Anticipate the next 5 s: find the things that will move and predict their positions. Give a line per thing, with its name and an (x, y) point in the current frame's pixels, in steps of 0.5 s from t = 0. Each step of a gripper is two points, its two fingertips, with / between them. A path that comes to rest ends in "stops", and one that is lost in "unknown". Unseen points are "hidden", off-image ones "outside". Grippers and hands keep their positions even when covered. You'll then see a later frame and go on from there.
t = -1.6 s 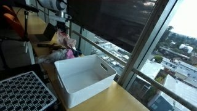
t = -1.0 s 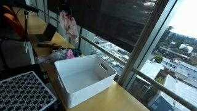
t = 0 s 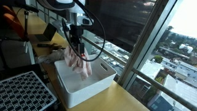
pale pink shirt with red print: (78, 62) (77, 73) (77, 79) stops
light grey garment: (56, 56) (56, 56) (56, 56) (56, 56) (56, 56) (56, 56) (56, 57) (56, 58) (58, 56) (62, 50) (69, 43)
bright pink cloth: hidden hidden (70, 54) (70, 54) (70, 54) (69, 54) (68, 56) (68, 56) (69, 54) (72, 44) (77, 28)
dark blue garment: hidden hidden (75, 53) (75, 53) (75, 53) (75, 53) (75, 53) (75, 53) (75, 53) (77, 48) (82, 39)
gripper: (77, 54)/(77, 54) (81, 66)/(78, 63) (76, 55)/(69, 51) (64, 41)/(56, 39) (65, 43)/(57, 42) (69, 49)/(60, 48) (68, 58)/(59, 57) (66, 61)/(60, 60) (65, 56)/(64, 56) (68, 42)/(68, 42) (75, 23)/(75, 23)

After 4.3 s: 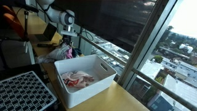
light grey garment: (59, 54) (66, 46) (72, 39) (71, 44) (67, 64) (66, 67) (68, 70) (72, 72) stops
bright pink cloth: (70, 52) (74, 35) (81, 22) (82, 32) (78, 65) (76, 73) (80, 78) (85, 82) stops
dark blue garment: (75, 52) (80, 43) (86, 35) (88, 42) (87, 64) (86, 67) (87, 69) stops
gripper: (66, 50)/(66, 50) (71, 32)/(71, 32) (81, 18)/(81, 18) (86, 26)/(86, 26) (84, 59)/(83, 58) (82, 67)/(77, 64) (73, 45)/(64, 44) (66, 32)/(56, 34) (74, 37)/(64, 38) (76, 52)/(67, 53) (73, 61)/(64, 61)

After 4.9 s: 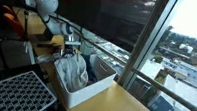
light grey garment: (72, 72) (72, 72) (72, 72) (72, 71) (74, 66) (77, 64) (77, 69) (77, 75) stops
purple patterned garment: (63, 57) (63, 57) (63, 57) (63, 56) (64, 53) (72, 51) (72, 55) (73, 57) stops
gripper: (74, 60)/(65, 61) (72, 64)/(63, 65) (69, 68)/(64, 69) (69, 63)/(67, 63) (75, 44)/(74, 44) (88, 34)/(86, 35) (90, 51)/(88, 51) (85, 70)/(80, 69) (90, 52)/(80, 53) (82, 37)/(71, 39) (75, 38)/(66, 40)

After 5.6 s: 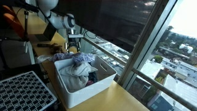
purple patterned garment: (74, 57) (74, 57) (74, 58) (74, 57) (75, 52) (86, 44) (88, 58) (86, 64) (84, 70) stops
gripper: (78, 52)/(70, 53) (79, 61)/(71, 62) (75, 66)/(69, 66) (73, 62)/(72, 62) (77, 46)/(76, 46) (89, 34)/(89, 34) (94, 48)/(93, 48) (86, 66)/(85, 66) (86, 65)/(80, 64) (89, 47)/(78, 49) (79, 42)/(69, 44)

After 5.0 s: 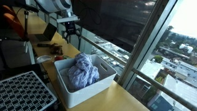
purple patterned garment: (83, 71) (83, 71) (83, 71) (83, 71) (83, 70) (83, 68) (83, 69) (83, 72) (83, 75) (83, 77) (83, 77)
gripper: (79, 42)/(69, 44) (77, 47)/(68, 48) (85, 58)/(77, 60) (86, 62)/(78, 63) (85, 62)/(81, 63) (85, 55)/(84, 56) (86, 43)/(85, 43) (89, 56)/(88, 56) (86, 67)/(84, 67) (89, 62)/(80, 61) (79, 40)/(69, 41)

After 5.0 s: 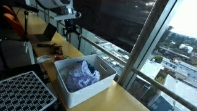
white sock: (44, 58) (44, 58) (44, 58) (45, 58) (46, 58) (49, 57) (60, 54) (70, 51) (78, 51) (75, 57) (73, 63)
gripper: (79, 40)/(69, 41) (61, 43)/(52, 44) (57, 57)/(48, 55) (55, 58)/(47, 57) (54, 58)/(50, 57) (54, 58)/(53, 58) (62, 50)/(62, 50) (74, 41)/(74, 41) (81, 49)/(81, 49) (81, 62)/(81, 62) (78, 68)/(77, 67)

